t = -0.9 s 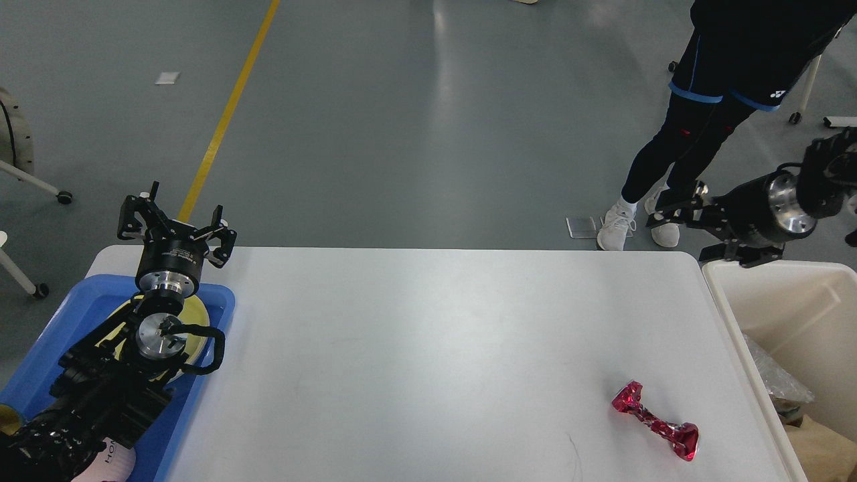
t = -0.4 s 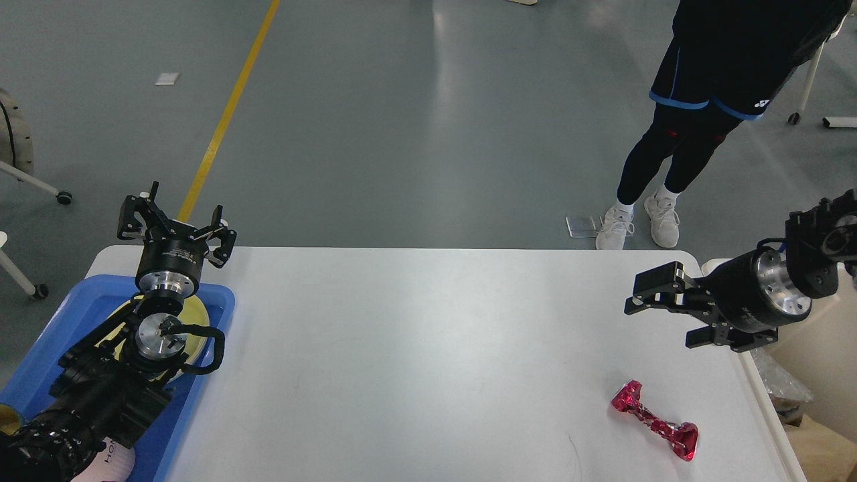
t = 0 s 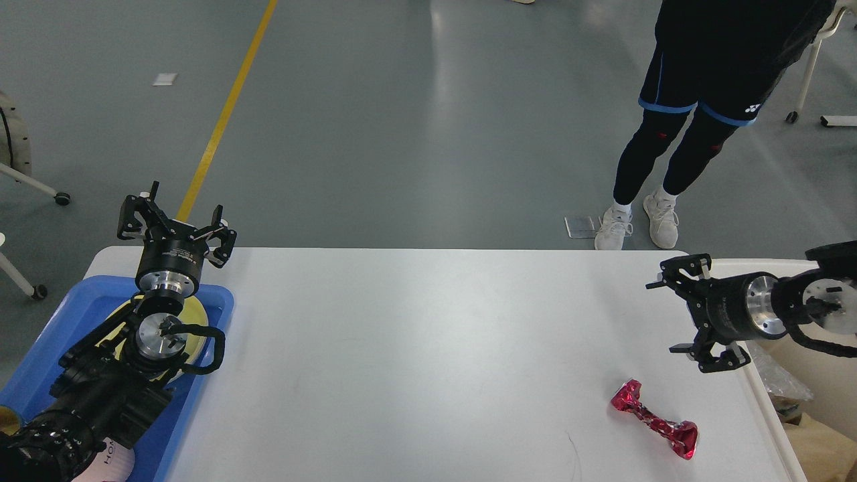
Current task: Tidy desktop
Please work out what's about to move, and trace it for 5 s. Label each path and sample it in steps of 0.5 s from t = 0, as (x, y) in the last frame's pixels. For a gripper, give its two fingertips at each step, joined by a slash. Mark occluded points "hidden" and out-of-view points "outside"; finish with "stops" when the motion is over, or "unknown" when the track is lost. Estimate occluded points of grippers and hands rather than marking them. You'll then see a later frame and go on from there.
crushed red can: (656, 420) (656, 420) (656, 420) (646, 394) (629, 321) (592, 272) (666, 301) (757, 329) hidden hidden hidden
robot's right gripper: (649, 290)/(677, 345) (655, 376)/(658, 434) (653, 397)/(656, 441) (638, 415)/(638, 415) (638, 387)/(638, 387) (602, 276)/(602, 276) (696, 265)/(696, 265) (817, 290)/outside (805, 296)/outside (723, 182)/(741, 228) (625, 140)/(597, 189)

